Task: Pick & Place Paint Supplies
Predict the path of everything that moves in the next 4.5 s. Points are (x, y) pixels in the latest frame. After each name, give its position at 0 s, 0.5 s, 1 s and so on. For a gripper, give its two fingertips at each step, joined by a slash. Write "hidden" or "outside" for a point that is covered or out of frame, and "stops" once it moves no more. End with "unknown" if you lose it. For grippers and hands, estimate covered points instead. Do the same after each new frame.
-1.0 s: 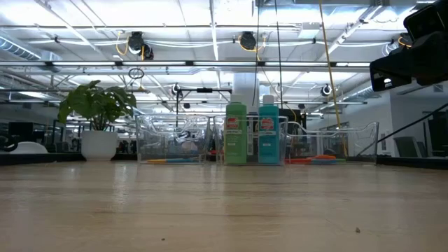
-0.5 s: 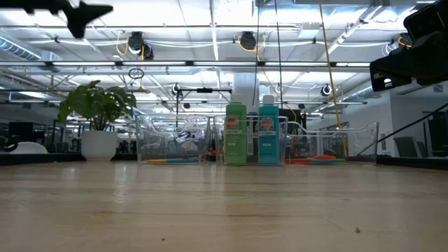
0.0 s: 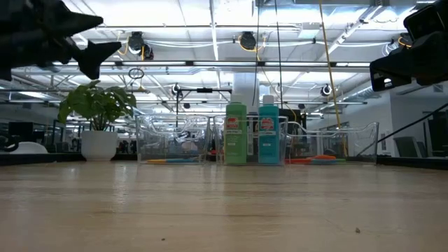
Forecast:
robot's left gripper: (124, 32)/(107, 8) (126, 70)/(116, 54) (126, 74)/(117, 62) stops

